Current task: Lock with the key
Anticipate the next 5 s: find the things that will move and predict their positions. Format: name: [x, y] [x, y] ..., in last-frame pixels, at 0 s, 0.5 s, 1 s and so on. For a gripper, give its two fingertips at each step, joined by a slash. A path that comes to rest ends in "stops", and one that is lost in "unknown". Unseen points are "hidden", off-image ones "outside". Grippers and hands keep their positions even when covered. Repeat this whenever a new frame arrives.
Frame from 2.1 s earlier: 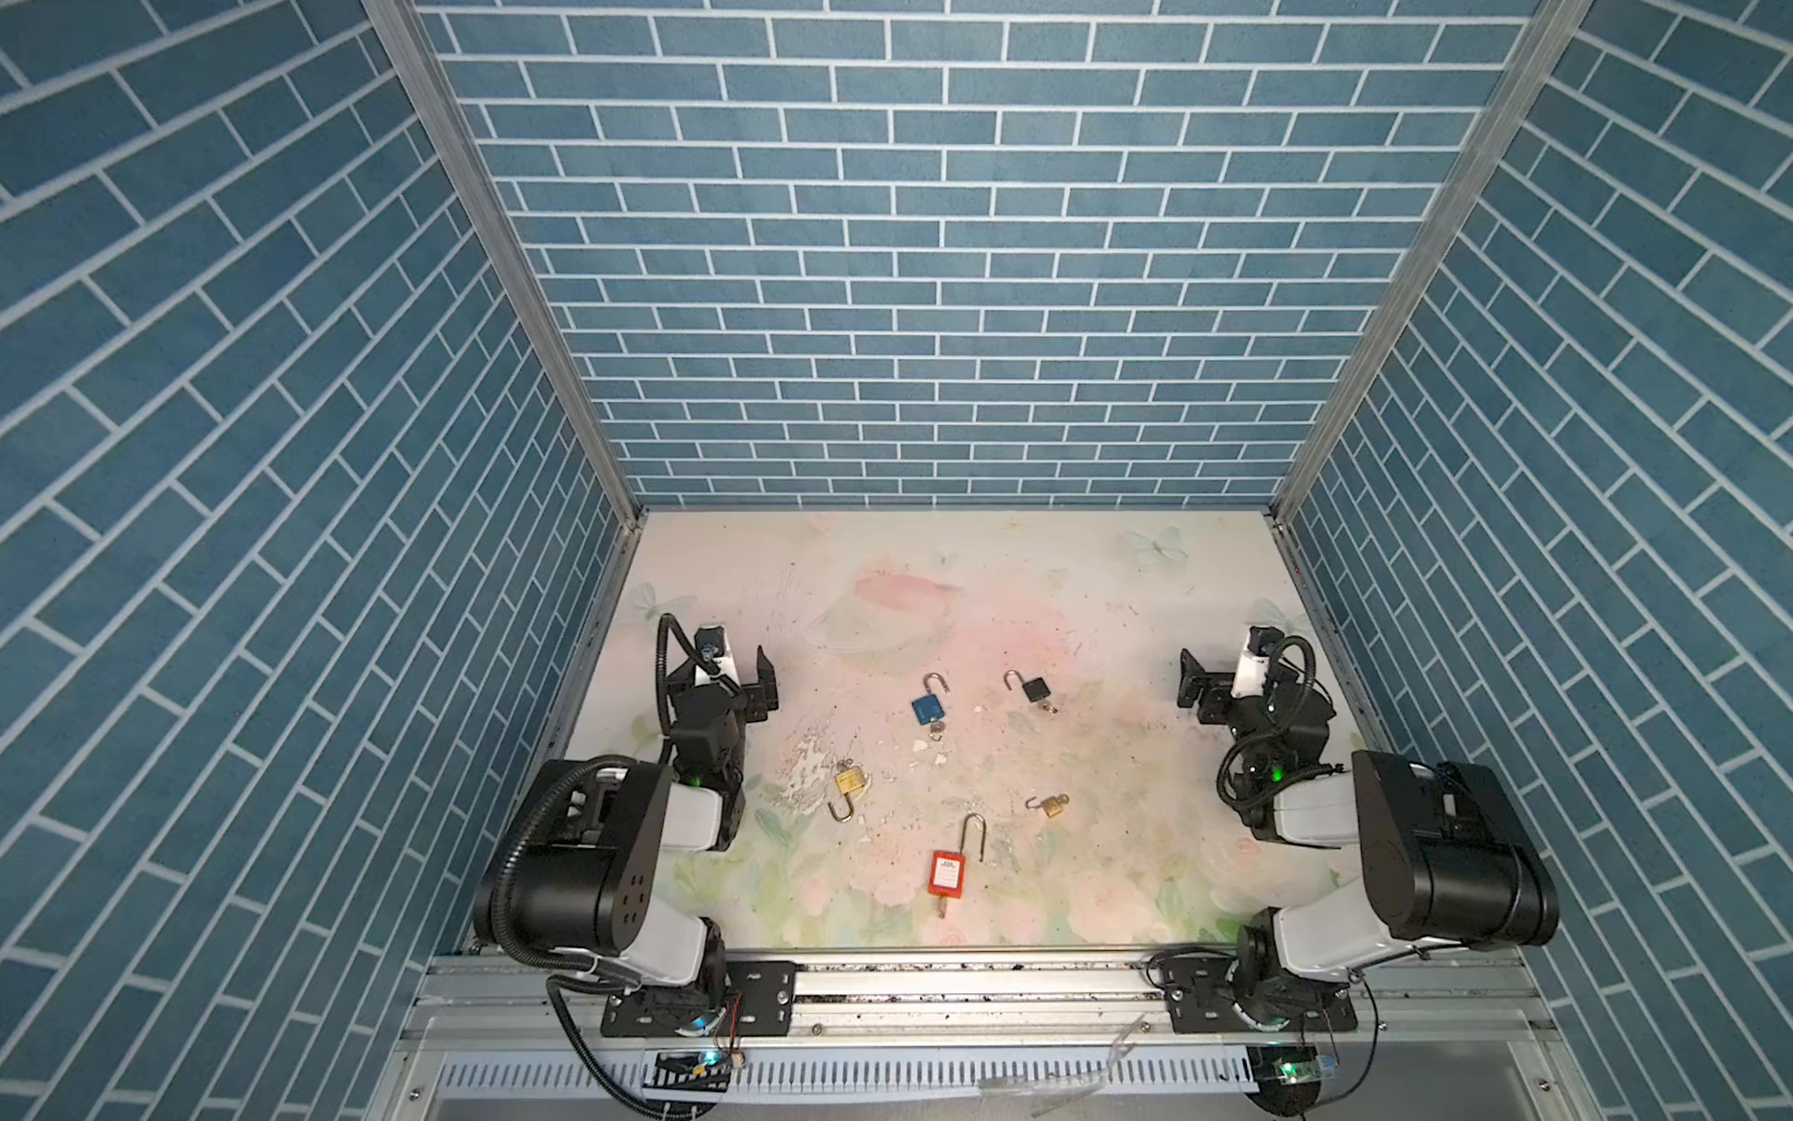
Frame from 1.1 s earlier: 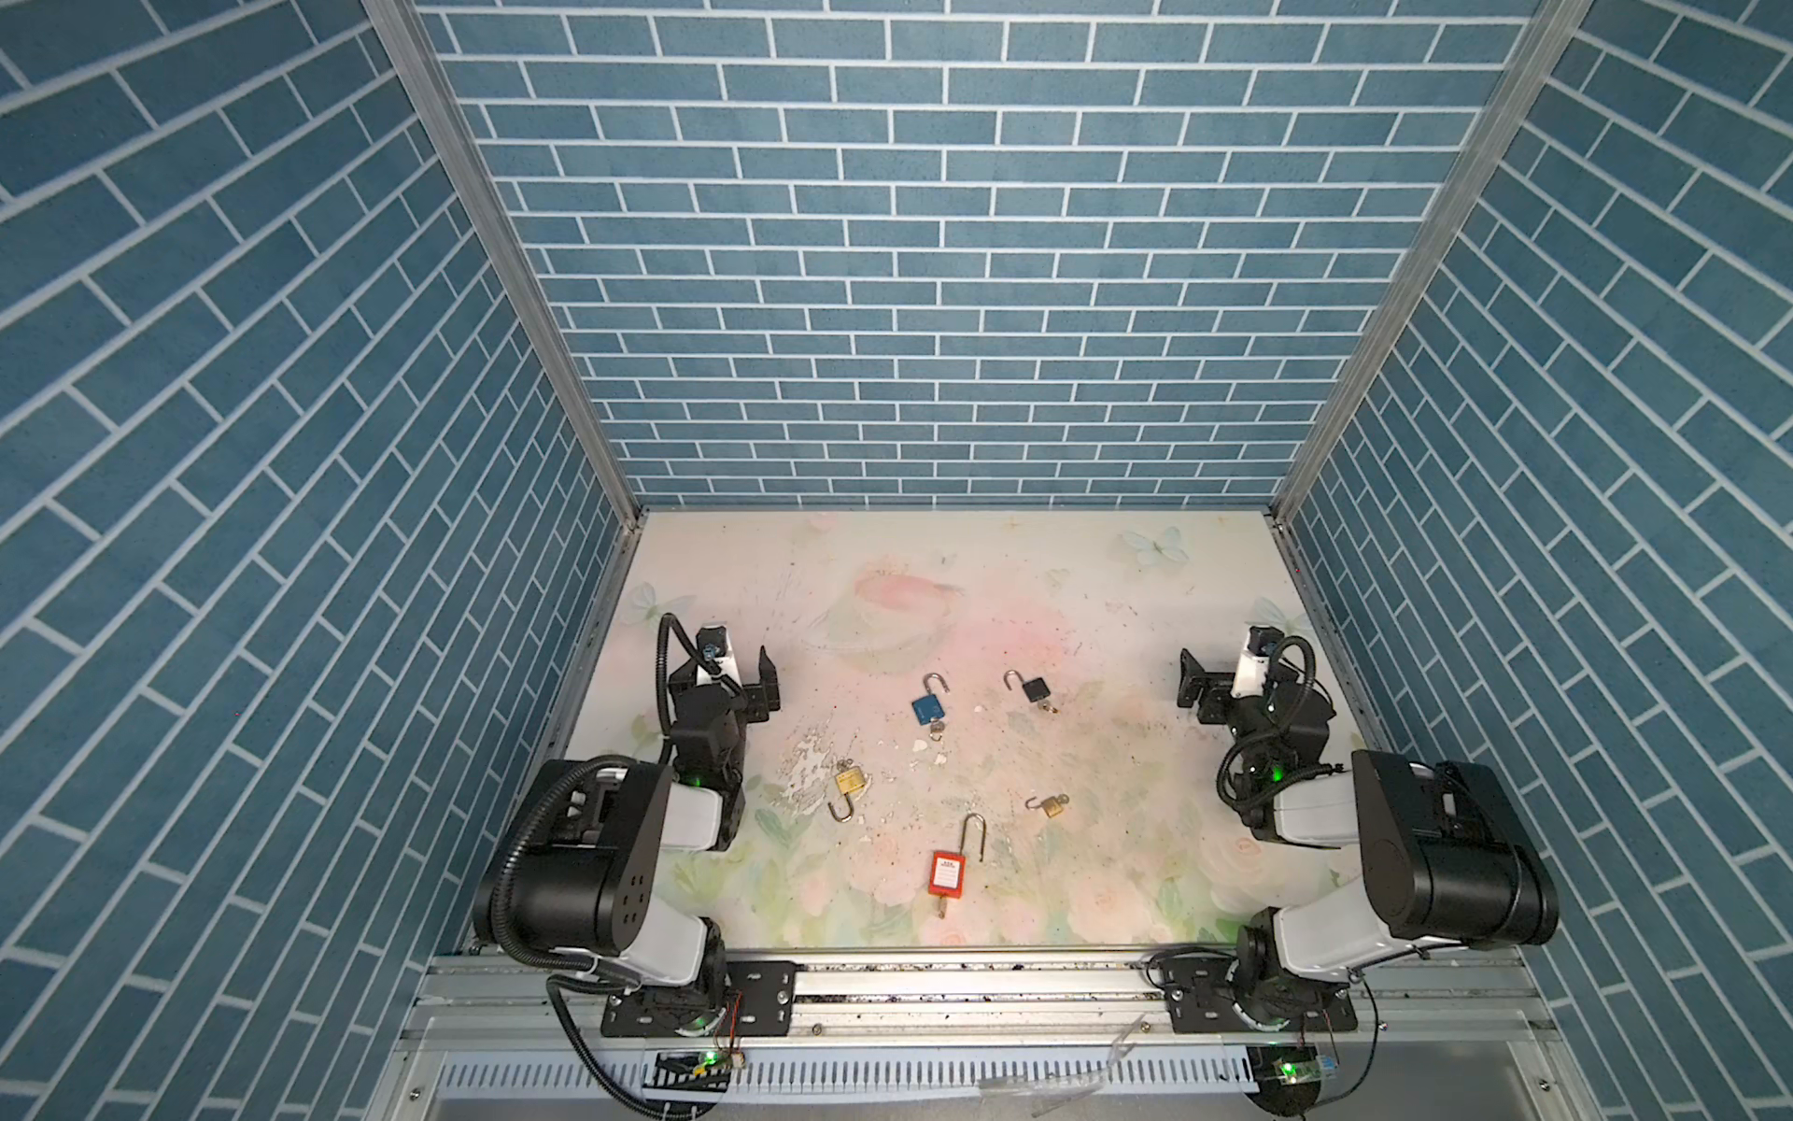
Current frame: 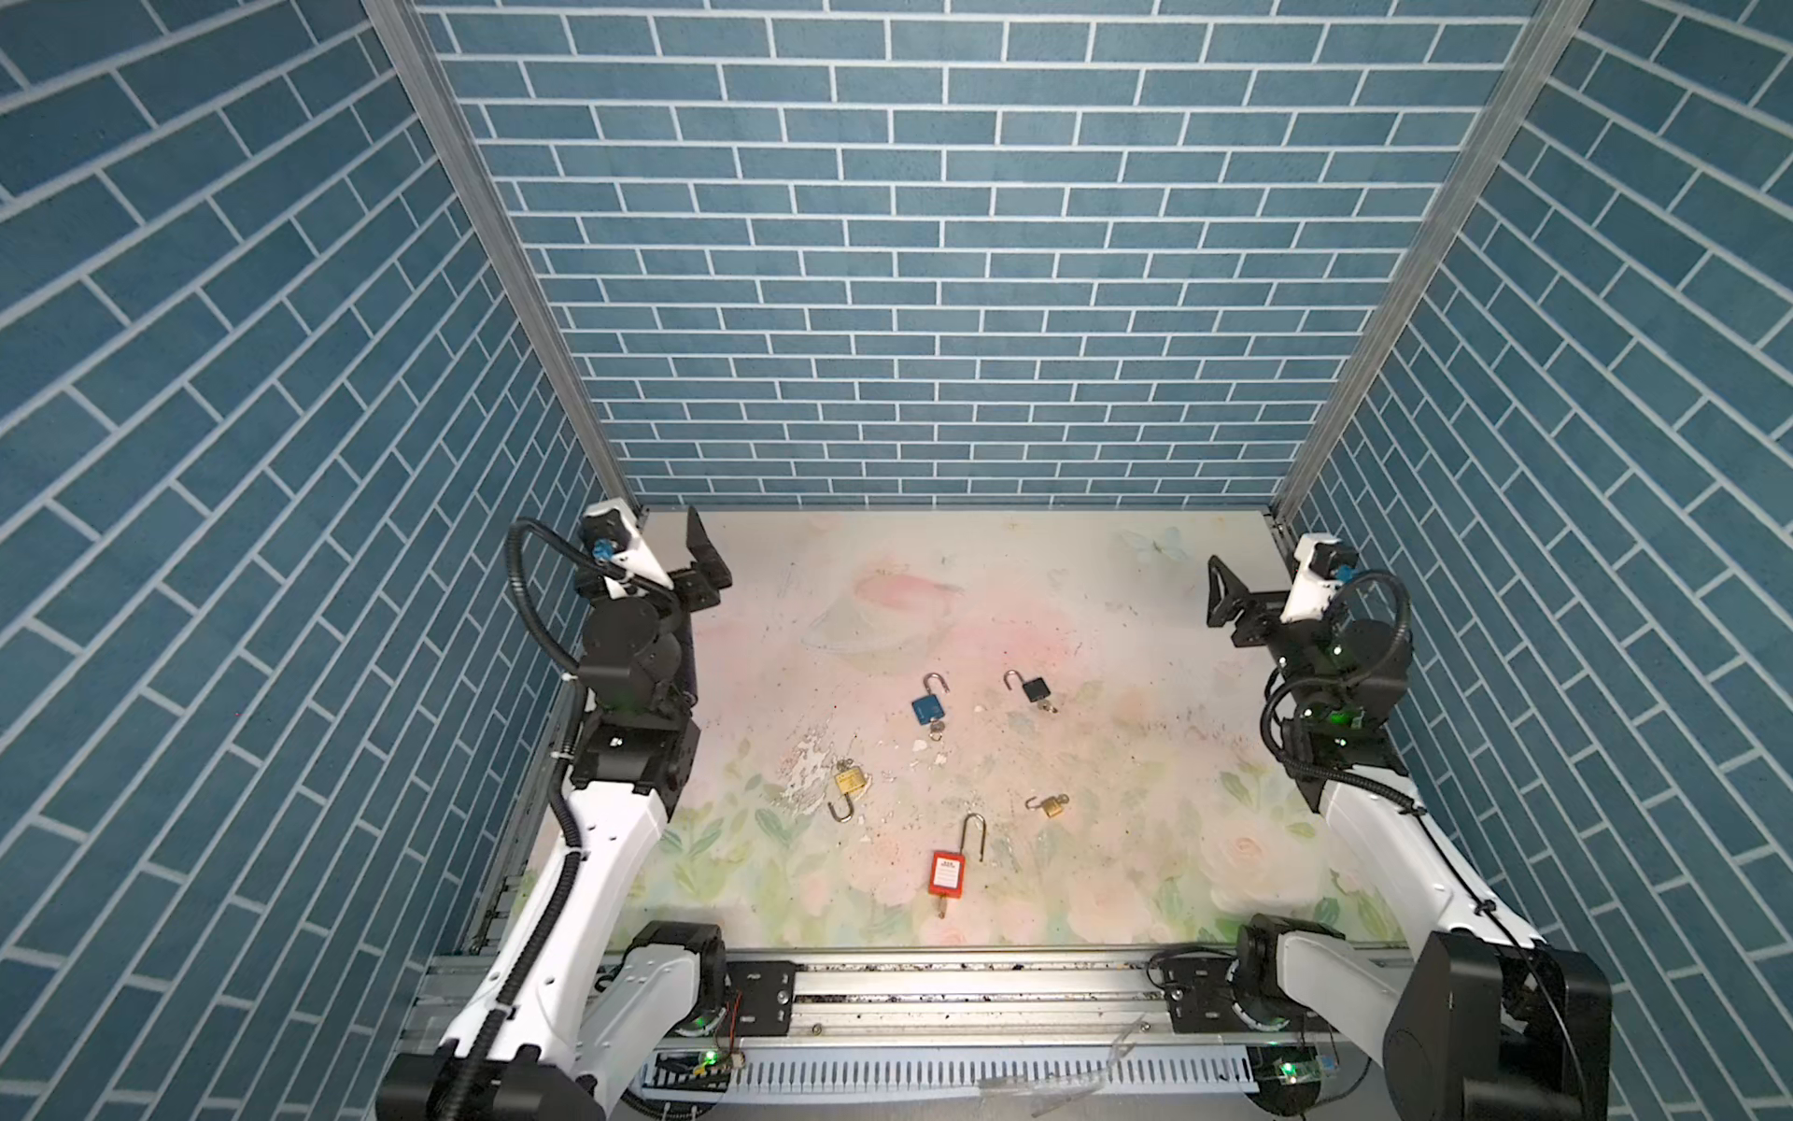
robot's left gripper: [617, 531]/[693, 511] [637, 509]/[710, 488] [709, 556]/[766, 527] [770, 650]/[828, 623] [834, 697]/[893, 679] [870, 721]/[927, 703] [891, 731]/[947, 713] [896, 733]/[946, 717] [902, 727]/[948, 714] [910, 721]/[946, 711] [916, 718]/[939, 712]
robot's right gripper: [1216, 558]/[1288, 555] [1251, 497]/[1305, 518] [1224, 554]/[1247, 580] [1163, 590]/[1188, 620] [1049, 663]/[1091, 669] [1005, 736]/[1047, 724] [984, 776]/[1024, 751] [991, 784]/[1031, 759] stops

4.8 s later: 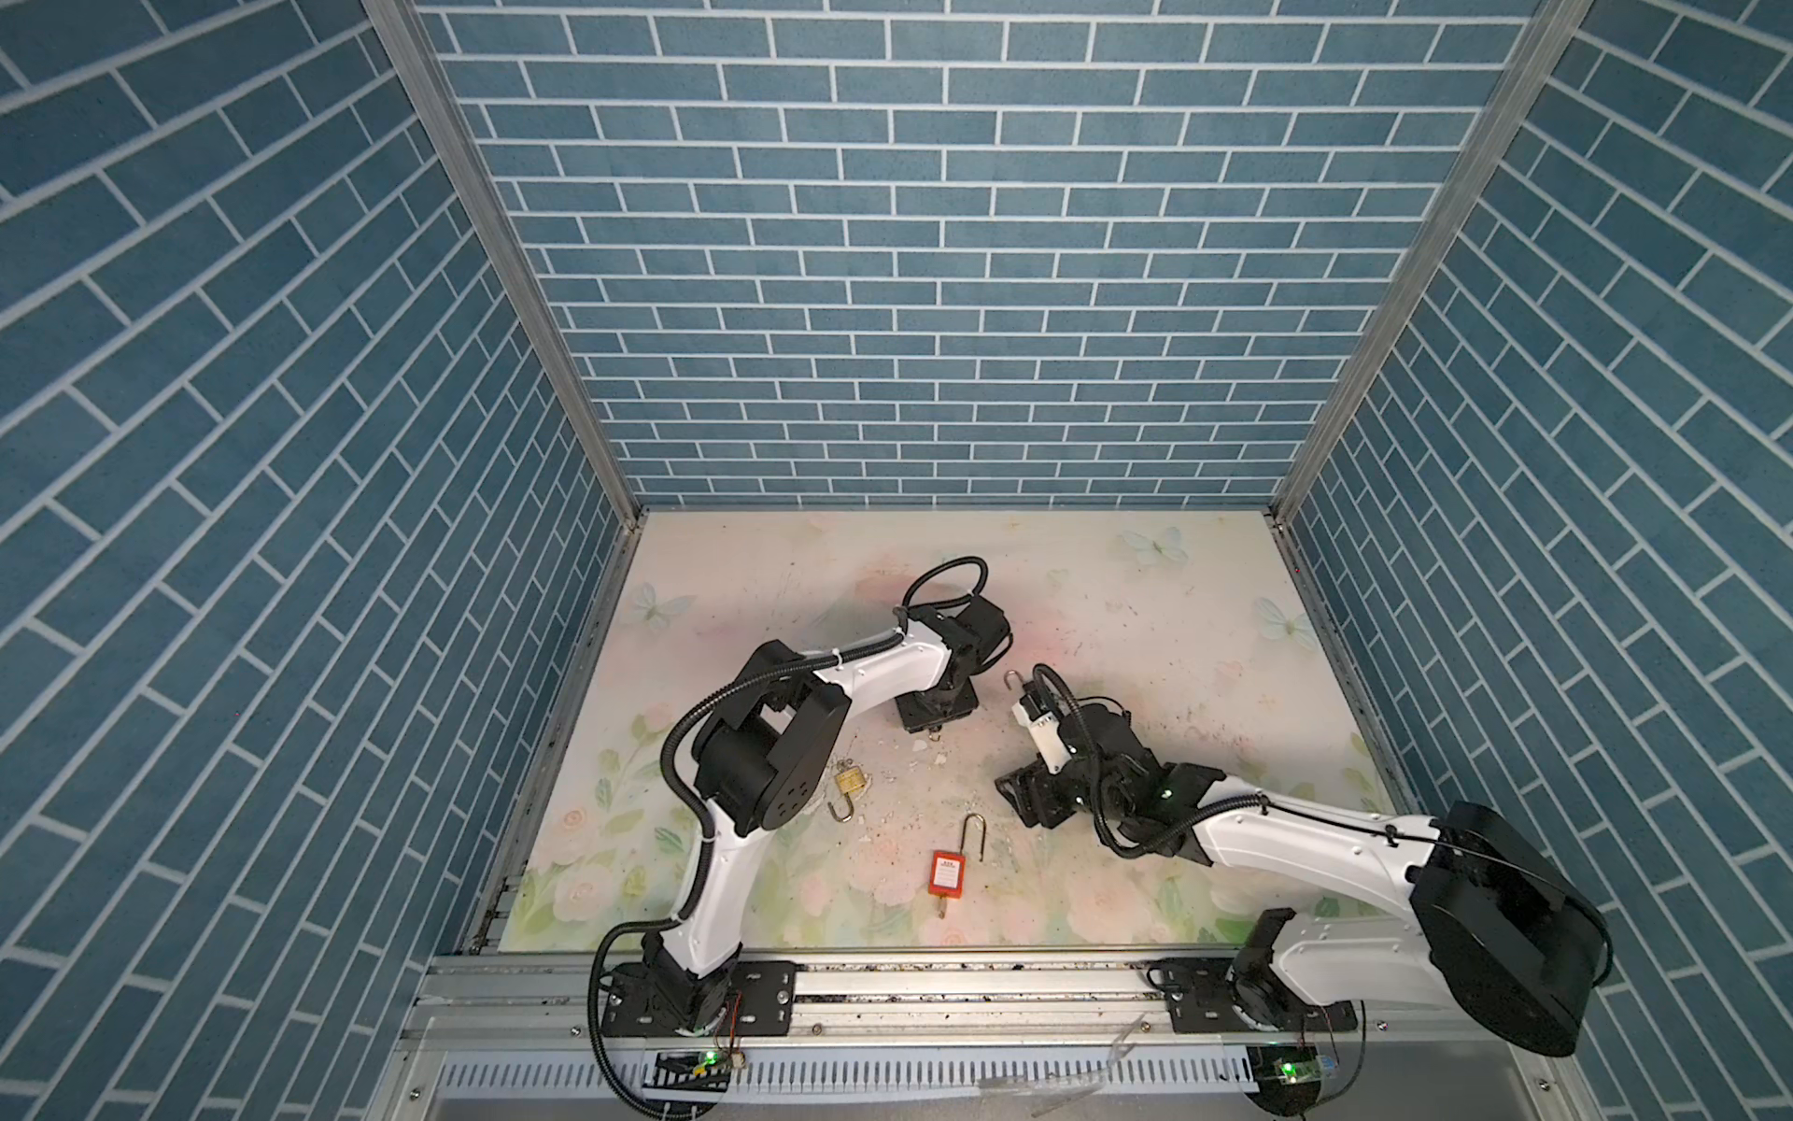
blue padlock: hidden hidden hidden [964, 667] [975, 684] [982, 693] stops
robot's left gripper: [915, 720]/[941, 712] [908, 713]/[932, 709] [910, 637]/[937, 639] [937, 657]/[958, 675] [956, 682]/[972, 706] stops
robot's right gripper: [997, 784]/[1037, 760] [1003, 765]/[1045, 742] [1054, 670]/[1100, 662] [1034, 665]/[1066, 664] [1016, 697]/[1048, 696] [1014, 688]/[1047, 688] [1032, 666]/[1067, 667] [1023, 715]/[1057, 709] [1016, 693]/[1050, 689] [1031, 667]/[1064, 668] [1033, 657]/[1059, 668]

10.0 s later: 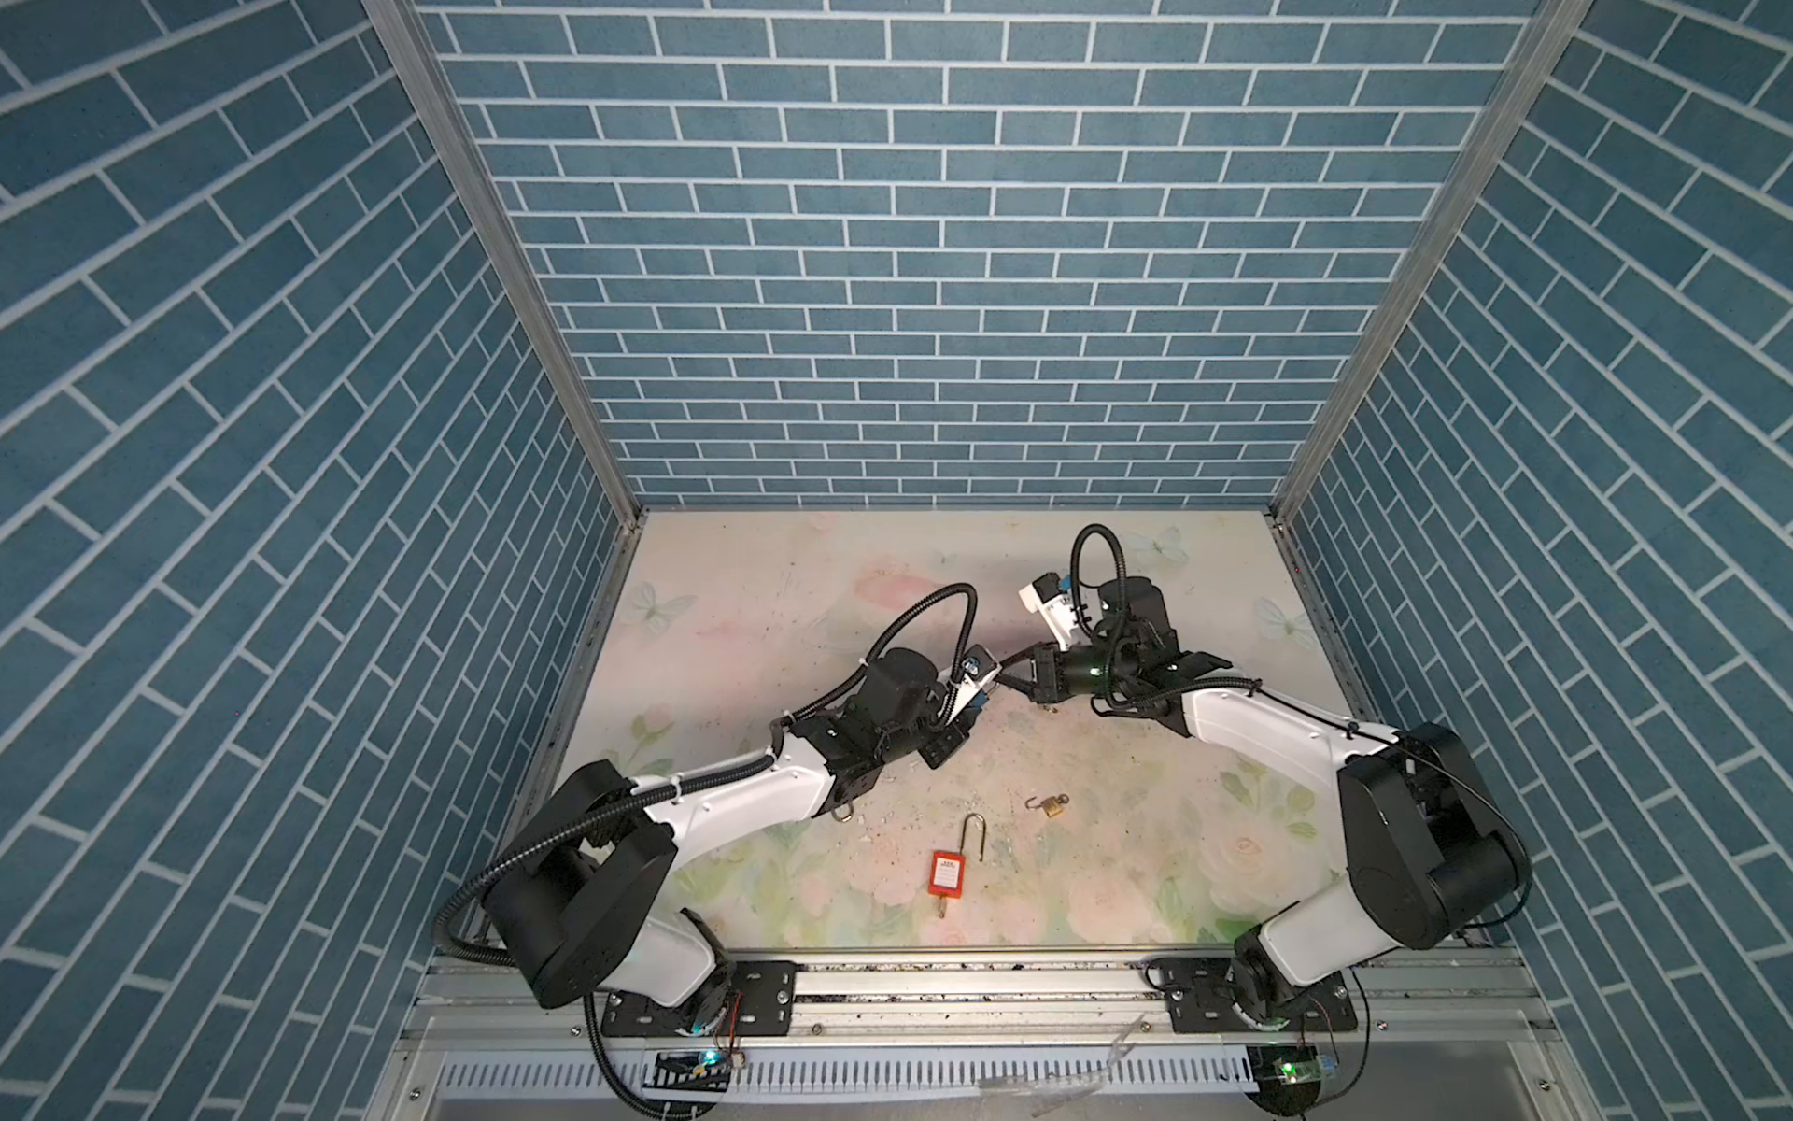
blue padlock: [983, 695] [983, 695] [983, 696] [983, 700] [1018, 709] [1041, 712] [1042, 712] [1035, 715] [1007, 728] [982, 741] [972, 747]
robot's left gripper: [965, 686]/[982, 708] [966, 689]/[983, 710] [969, 688]/[986, 708] [968, 688]/[986, 707] [981, 676]/[997, 694] [952, 637]/[992, 670] [879, 598]/[945, 628] [871, 637]/[934, 654] [866, 649]/[928, 662] [850, 656]/[913, 663] [837, 688]/[899, 686]
robot's right gripper: [988, 680]/[990, 679] [990, 684]/[992, 684] [991, 682]/[993, 682] [978, 685]/[979, 685] [965, 688]/[966, 688] [992, 682]/[993, 682] [1022, 706]/[1054, 709] [1022, 703]/[1062, 702] [981, 723]/[1019, 717] [961, 738]/[998, 735] [956, 760]/[991, 757]

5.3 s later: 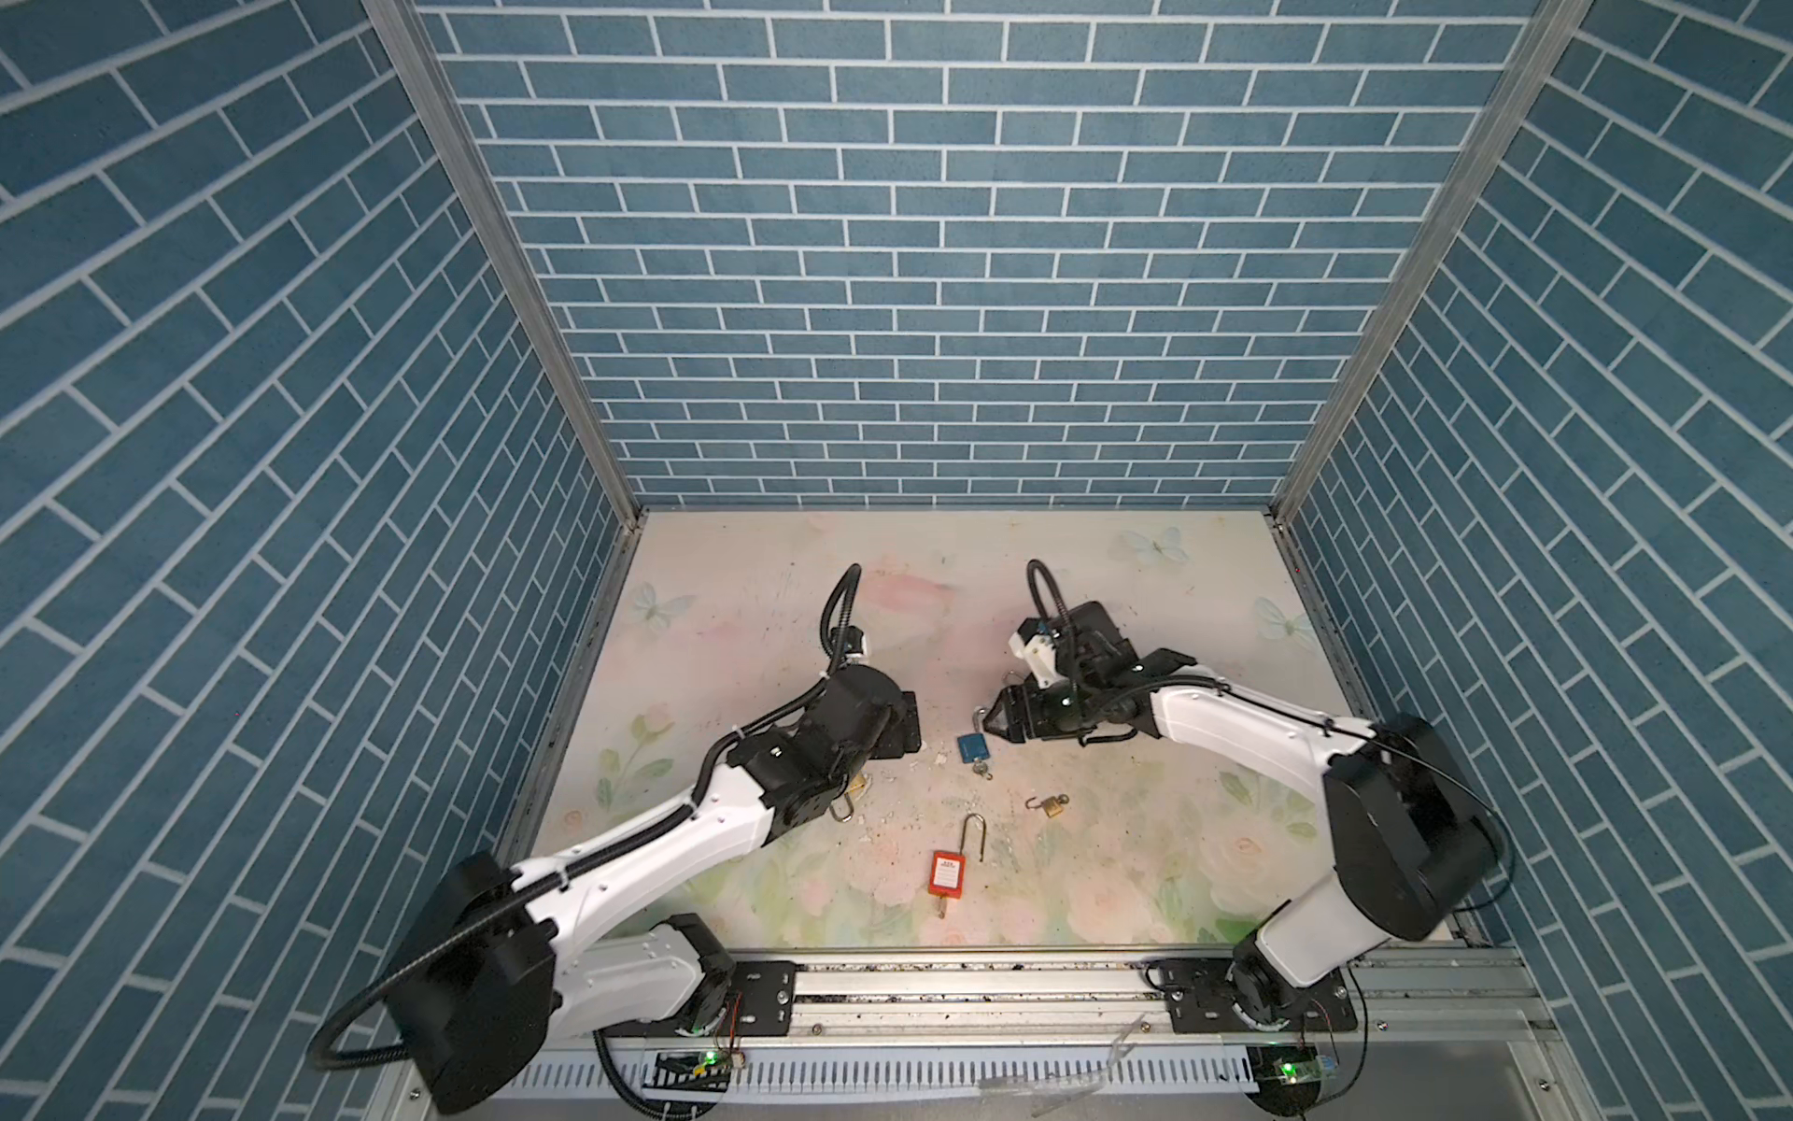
blue padlock: [972, 745] [972, 745] hidden hidden hidden hidden [1011, 723] stops
robot's left gripper: [853, 705]/[914, 701] [937, 733]/[992, 737] [948, 747]/[997, 747] [947, 756]/[988, 755] [955, 753]/[982, 751] [960, 739]/[985, 743] [989, 680]/[1005, 704] [1000, 701]/[1009, 731] [1001, 699]/[1010, 728] [996, 695]/[1006, 724] [997, 681]/[1014, 720]
robot's right gripper: [987, 724]/[1024, 722] [1076, 688]/[1120, 699] [1073, 684]/[1114, 695] [1078, 678]/[1117, 690] [1078, 678]/[1118, 689] [1080, 674]/[1117, 687] [1082, 638]/[1106, 648] [1023, 692]/[1040, 694] [1011, 704]/[1018, 705] stops

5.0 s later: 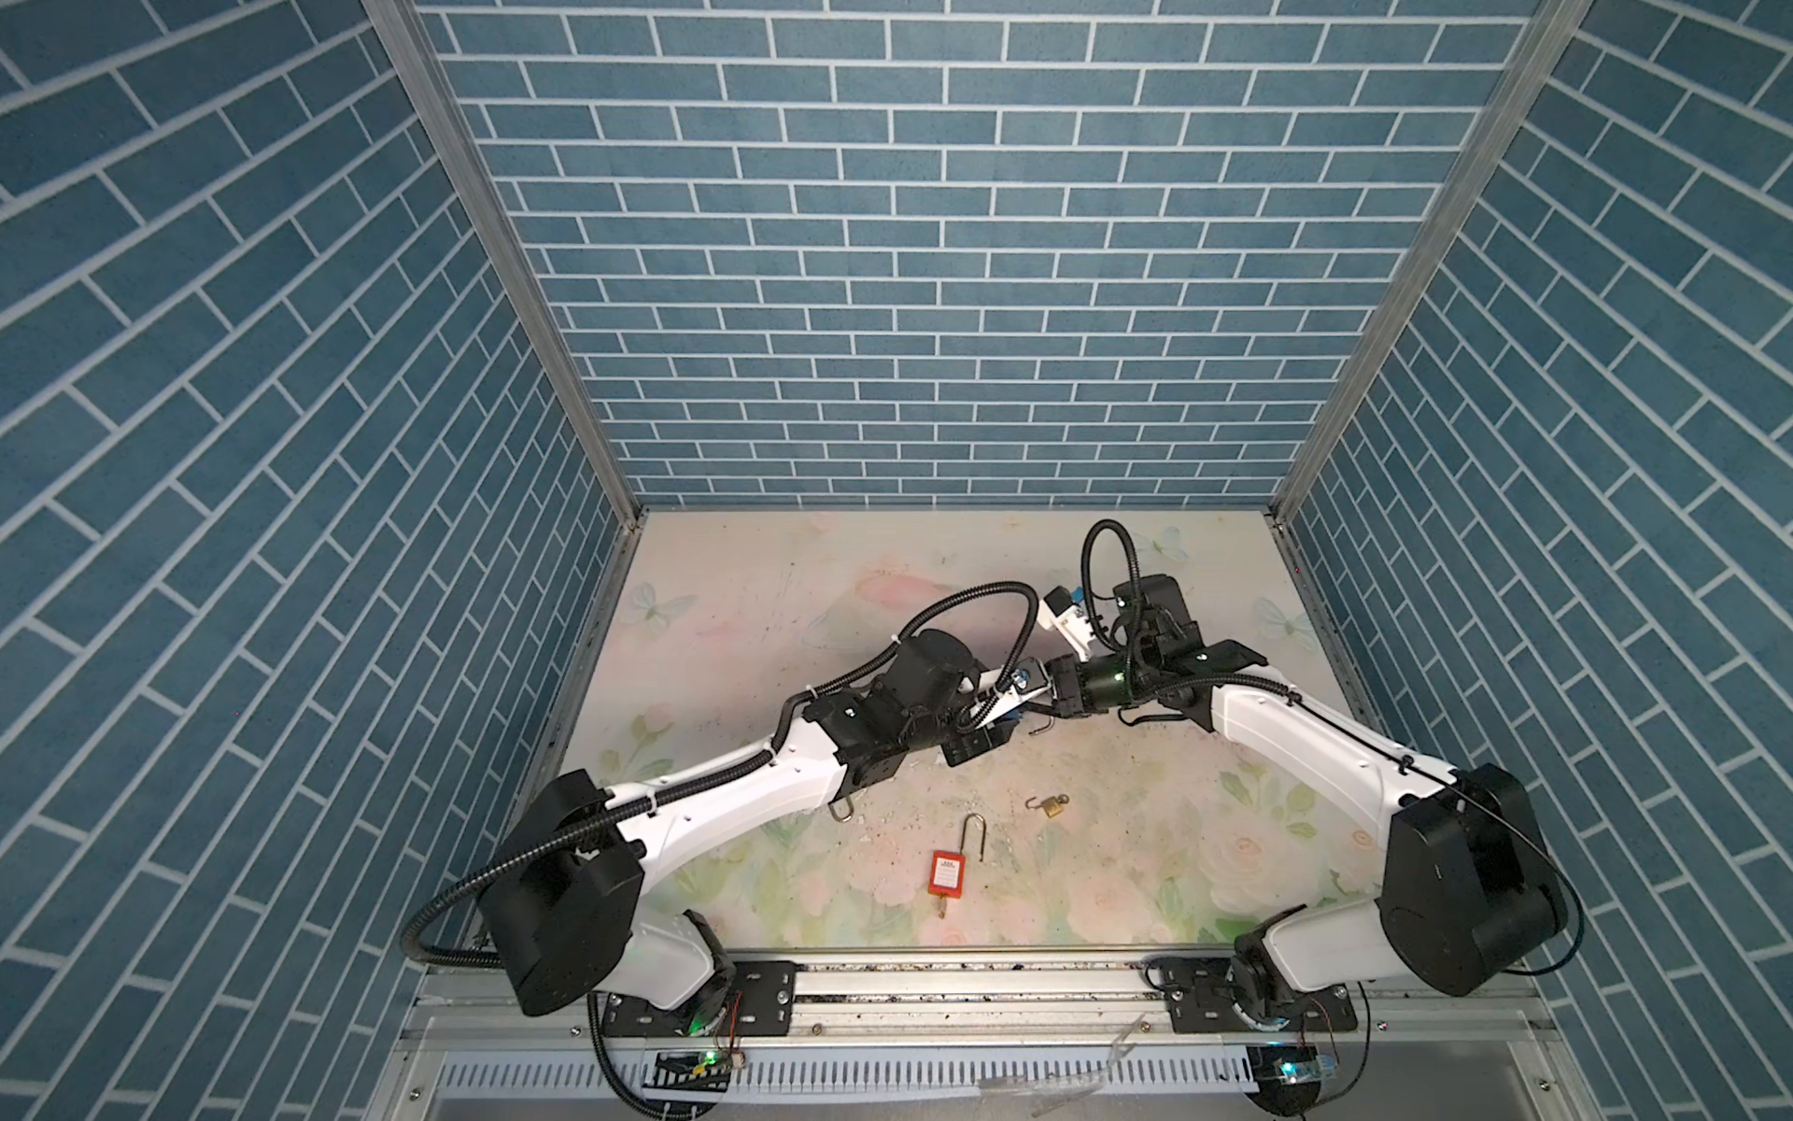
robot's right gripper: [1006, 700]/[1010, 700] [1004, 697]/[1008, 697] [1003, 694]/[1008, 695] [1045, 655]/[1059, 659] [1040, 715]/[1055, 718] [1036, 699]/[1044, 701] [1045, 671]/[1057, 674] [1026, 684]/[1039, 688] [1021, 695]/[1031, 698] stops

